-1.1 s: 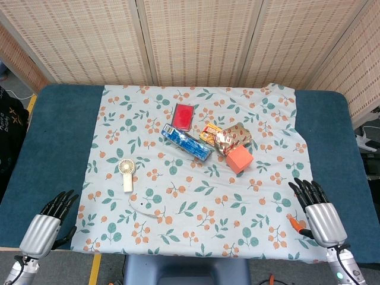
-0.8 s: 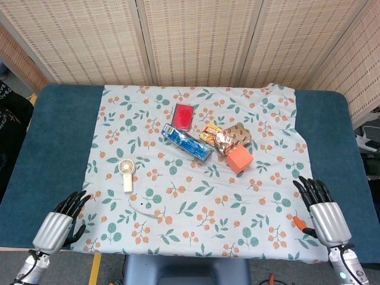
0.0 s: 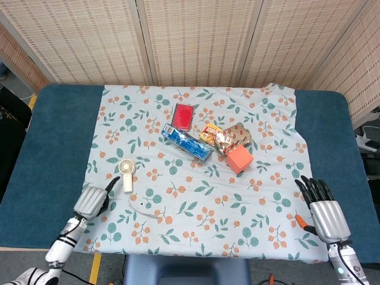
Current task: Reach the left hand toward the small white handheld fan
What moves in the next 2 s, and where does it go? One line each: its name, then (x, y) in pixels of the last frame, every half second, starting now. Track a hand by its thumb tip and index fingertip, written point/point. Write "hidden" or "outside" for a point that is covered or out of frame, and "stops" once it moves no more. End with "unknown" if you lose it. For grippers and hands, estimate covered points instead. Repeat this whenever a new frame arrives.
left robot hand: (107, 198)/(119, 177) (112, 194)/(124, 175) (116, 195)/(128, 176) stops

